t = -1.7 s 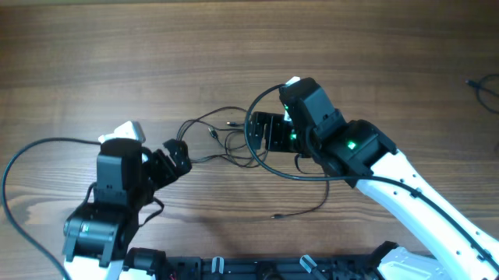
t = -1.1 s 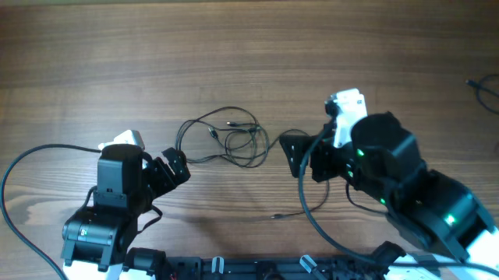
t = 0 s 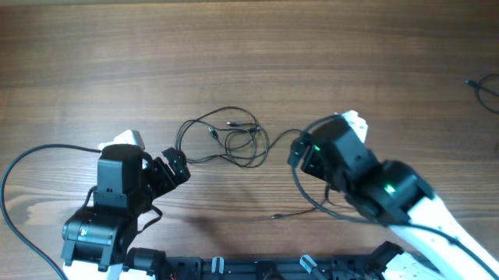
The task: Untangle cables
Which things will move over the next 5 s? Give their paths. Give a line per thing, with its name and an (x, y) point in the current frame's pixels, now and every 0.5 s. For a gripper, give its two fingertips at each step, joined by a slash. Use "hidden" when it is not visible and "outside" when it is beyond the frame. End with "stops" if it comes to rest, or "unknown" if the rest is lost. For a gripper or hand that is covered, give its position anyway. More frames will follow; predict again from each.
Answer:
shorter black cable: (231, 142) (231, 142) (231, 142) (231, 142) (231, 142) (231, 142) (231, 139) (232, 142) (253, 134) (275, 123) (290, 113)
longer black USB cable: (253, 156) (253, 156) (253, 156) (253, 156) (253, 156) (253, 156) (253, 154) (254, 151) (260, 146) (266, 143) (269, 142)
robot's left gripper: (147, 172)/(183, 154) (147, 172)/(183, 154) (147, 172)/(183, 154) (147, 172)/(183, 154) (147, 172)/(183, 154) (147, 172)/(183, 154) (147, 172)/(183, 154) (147, 172)/(183, 154) (148, 159)/(183, 142) (189, 160)/(215, 134) (234, 162)/(237, 159)
robot's right gripper: (292, 143)/(330, 159) (245, 134)/(265, 131) (228, 167)/(246, 154) (219, 168)/(229, 153) (228, 168)/(232, 156) (229, 162)/(231, 156) (235, 156)/(235, 156) (242, 125)/(242, 125) (281, 63)/(282, 63) (291, 61)/(291, 61) (302, 57)/(302, 56)

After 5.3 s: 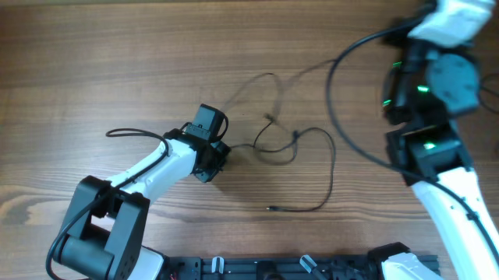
shorter black cable: (312, 95) (368, 95) (384, 95) (365, 90) (324, 83) (327, 77) (362, 73) (397, 69) (418, 63) (418, 56) (418, 48)
longer black USB cable: (273, 141) (294, 143) (302, 144) (288, 143) (220, 136) (197, 135) (210, 133) (222, 131) (231, 131) (232, 134) (233, 136)
robot's left gripper: (220, 164)/(220, 164) (204, 170)/(205, 170) (236, 148)/(258, 123) (262, 129)/(275, 112) (178, 101)/(178, 101) (140, 127)/(140, 127) (123, 145)/(123, 145) (185, 115)/(185, 115) (201, 130)/(201, 130) stops
robot's right gripper: outside outside (431, 19)/(432, 19) (394, 45)/(395, 45) (387, 47)/(387, 47) outside outside outside outside outside (410, 25)/(434, 34)

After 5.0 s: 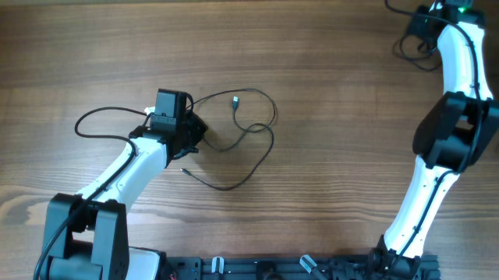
shorter black cable: (418, 48) (423, 43) (425, 41) stops
longer black USB cable: (233, 136) (234, 136) (236, 135) (247, 134) (266, 133) stops
robot's left gripper: (200, 130)/(200, 130) (200, 130)/(200, 130) (200, 130)/(200, 130) (233, 127)/(235, 125) (217, 133)/(243, 112) (157, 161)/(192, 142) (153, 163)/(188, 144) stops
robot's right gripper: (410, 25)/(434, 34) (387, 35)/(420, 48) (340, 63)/(380, 66) (348, 123)/(390, 126) (302, 165)/(323, 165) (301, 148)/(319, 145) (294, 137)/(303, 134) (258, 148)/(281, 140) (242, 153)/(267, 138) (218, 159)/(231, 138) (216, 160)/(234, 129)

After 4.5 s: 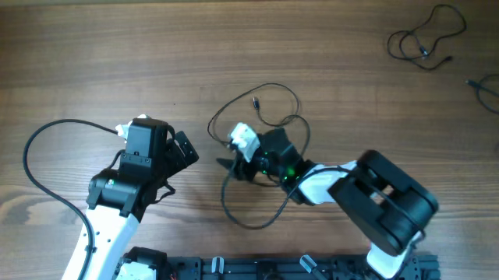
longer black USB cable: (264, 133) (263, 134) (262, 134) (285, 125) (329, 108) (362, 88) (357, 56) (351, 23) (334, 37) (327, 43) (327, 44)
robot's right gripper: (218, 159)/(231, 138) (216, 160)/(234, 129) (222, 147)/(234, 127) (234, 123)/(235, 123) (343, 78)/(344, 77) (393, 19)/(394, 19) outside (354, 6)/(355, 6) (292, 20)/(298, 14) outside outside

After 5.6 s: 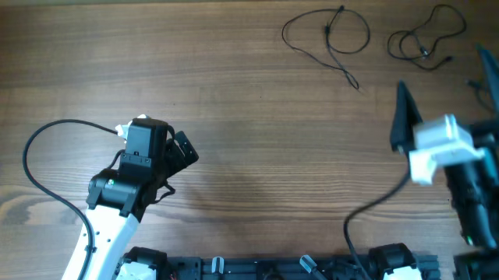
robot's right gripper: (403, 82)/(482, 52) (440, 144)/outside (438, 207)/outside (458, 251)/outside outside outside (437, 198)/outside (380, 142)/(435, 132) (363, 139)/(403, 133) (356, 143)/(396, 138) (354, 145)/(393, 141)

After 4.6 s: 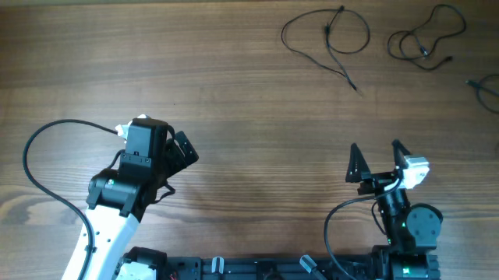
robot's left gripper: (153, 163)/(188, 144) (153, 163)/(188, 144) (153, 163)/(188, 144) (153, 163)/(188, 144) (153, 163)/(188, 144) (153, 163)/(188, 144) (153, 163)/(188, 144) (139, 167)/(173, 146) (132, 153)/(166, 145) (132, 149)/(169, 144) (134, 148)/(175, 148)

